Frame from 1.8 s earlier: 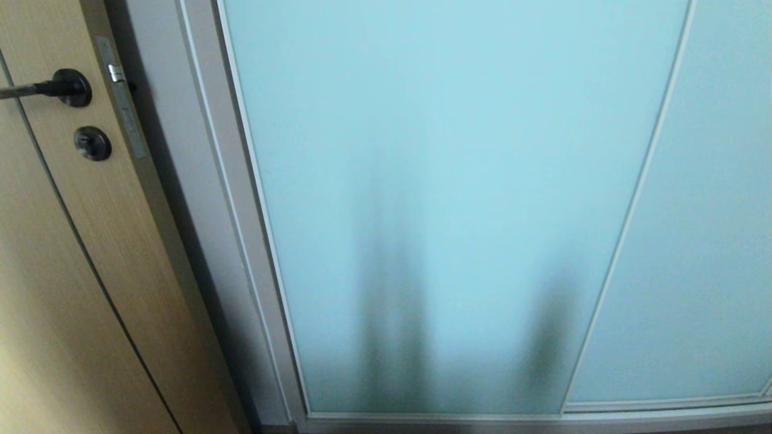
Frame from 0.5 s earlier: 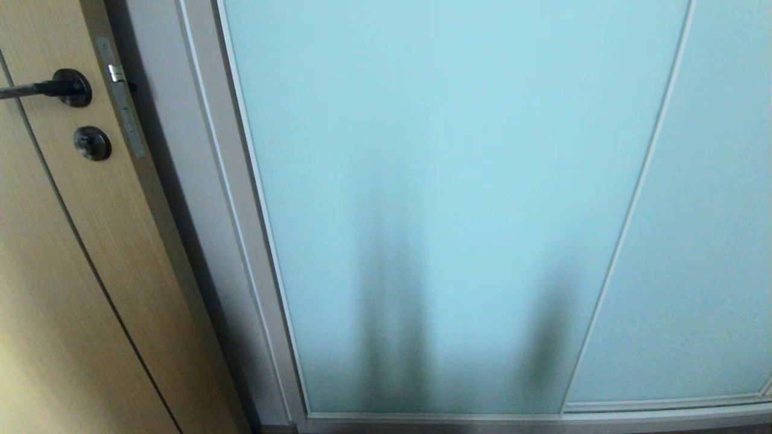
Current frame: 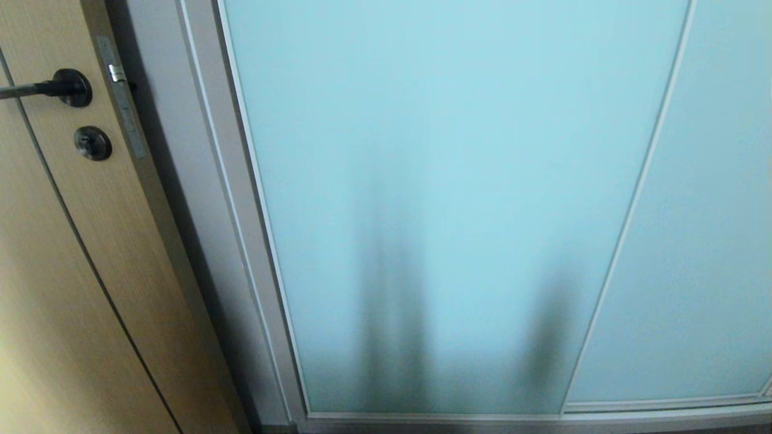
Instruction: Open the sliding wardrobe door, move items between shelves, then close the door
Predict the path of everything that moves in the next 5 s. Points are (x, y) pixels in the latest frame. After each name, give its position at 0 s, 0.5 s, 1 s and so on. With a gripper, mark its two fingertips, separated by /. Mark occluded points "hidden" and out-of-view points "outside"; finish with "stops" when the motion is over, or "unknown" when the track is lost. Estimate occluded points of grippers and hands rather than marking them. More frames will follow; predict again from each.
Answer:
robot's left gripper: outside outside (108, 144)/(110, 144) (157, 155)/(158, 155) (178, 144)/(179, 144) (194, 166)/(195, 166) (203, 163)/(204, 163) (211, 159)/(211, 159) (219, 160)/(220, 160) (227, 156)/(228, 156) (241, 161)/(241, 161)

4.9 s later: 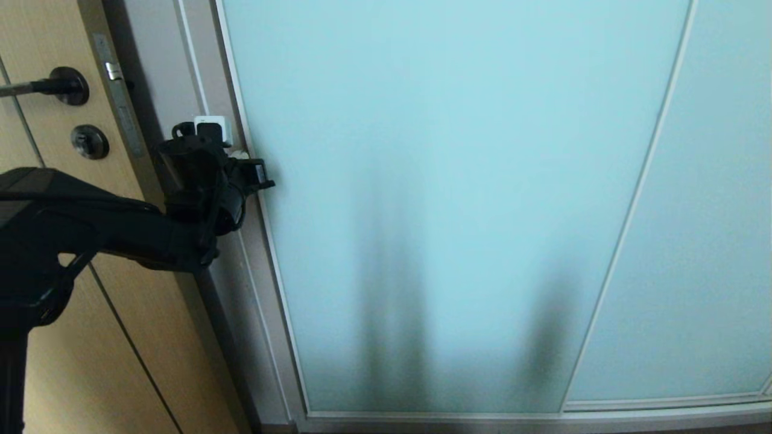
light blue sliding wardrobe door: (449, 199) (451, 199) (473, 199) (505, 199) (537, 199) (568, 199) (599, 199) (625, 199) (643, 199) (659, 199) (669, 199)
robot's left gripper: (239, 161)/(240, 161) (246, 164)/(247, 164) (259, 172)/(260, 172) (294, 184)/(295, 184) (328, 193)/(328, 194) (365, 203)/(366, 203) (405, 214)/(406, 214) (372, 177)/(373, 177) (286, 159)/(287, 159) (147, 220)/(148, 220) (10, 310)/(12, 310)

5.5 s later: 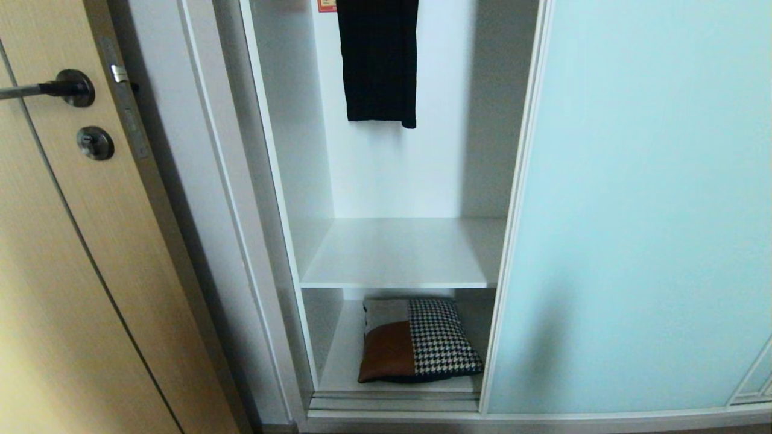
light blue sliding wardrobe door: (679, 199) (687, 199) (692, 199) stops
robot's right gripper: outside outside outside outside outside outside outside outside (649, 206)/(650, 206) (570, 207)/(571, 207) (540, 215)/(541, 215)

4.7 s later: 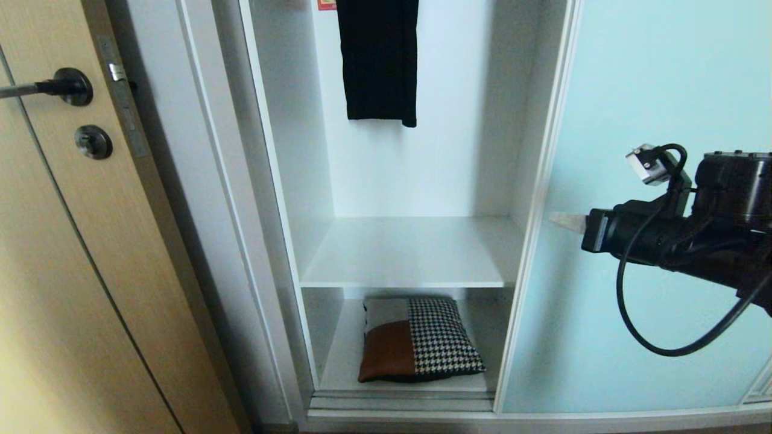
light blue sliding wardrobe door: (697, 199) (697, 199) (697, 199) (697, 199) (698, 199) (713, 201) (732, 208) (748, 217) (755, 223) (760, 227) (761, 229)
robot's right gripper: (553, 218)/(554, 218) (533, 213)/(534, 213) (520, 214)/(521, 214) (527, 215)/(527, 215) (547, 211)/(547, 211) (569, 210)/(570, 210) (576, 221)/(576, 221) (612, 227)/(613, 227) (726, 237)/(727, 237) outside outside

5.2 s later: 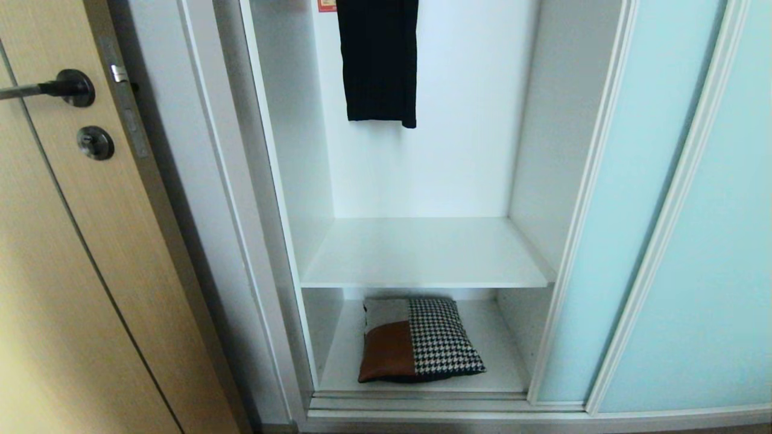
light blue sliding wardrobe door: (761, 229) (761, 229) (761, 229) (761, 229) (761, 235) (759, 250) (755, 266) (752, 278) (749, 283) (748, 281) (748, 274)

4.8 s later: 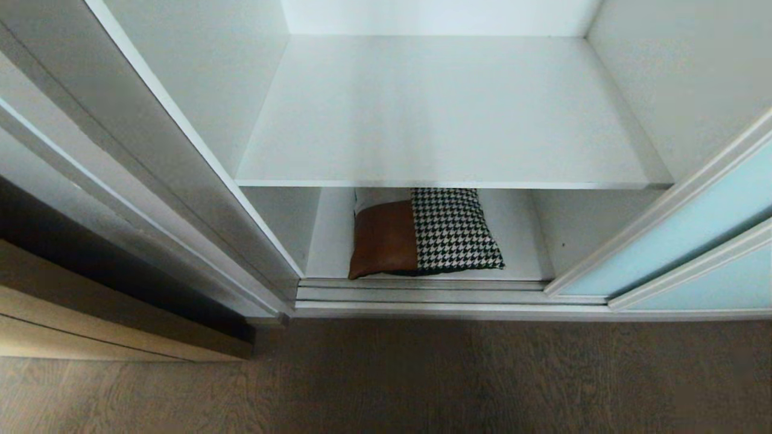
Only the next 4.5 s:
light blue sliding wardrobe door: (748, 277) (748, 269) (750, 263) (752, 255) stops
robot's right gripper: outside outside outside outside outside outside outside outside (769, 391)/(770, 391) (673, 409)/(674, 409)

